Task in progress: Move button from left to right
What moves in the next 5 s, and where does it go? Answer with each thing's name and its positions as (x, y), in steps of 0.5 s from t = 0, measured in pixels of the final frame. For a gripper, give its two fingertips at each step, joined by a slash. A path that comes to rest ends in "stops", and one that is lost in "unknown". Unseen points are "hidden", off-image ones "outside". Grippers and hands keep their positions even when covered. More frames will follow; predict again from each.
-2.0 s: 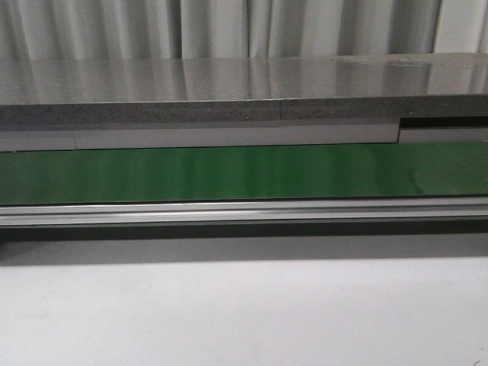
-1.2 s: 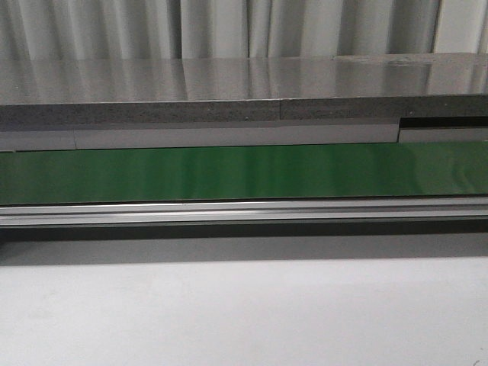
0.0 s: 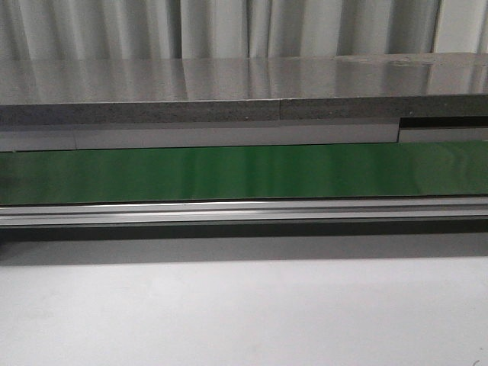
black push button with yellow cap: hidden hidden (3, 166) (16, 168) (45, 168) (78, 167) (111, 167) (143, 166) (177, 165) (209, 164) (241, 163)
robot's left gripper: outside outside/(0, 176) outside/(14, 133) outside outside outside outside stops

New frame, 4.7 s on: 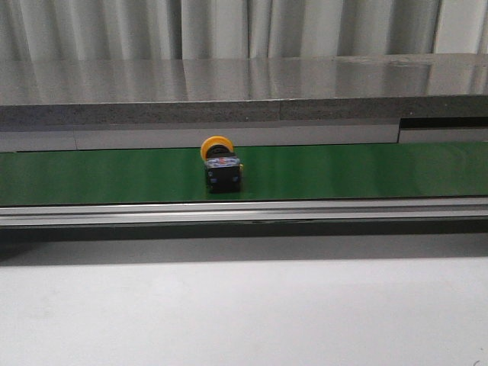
black push button with yellow cap: (221, 164) (255, 163) (287, 163) (321, 162) (353, 161) (387, 160) (401, 144) (445, 97) hidden hidden hidden
robot's right gripper: outside outside outside outside (429, 102)/outside (374, 142)/(426, 140) (383, 168)/(411, 166) (431, 86)/(459, 86) outside outside outside

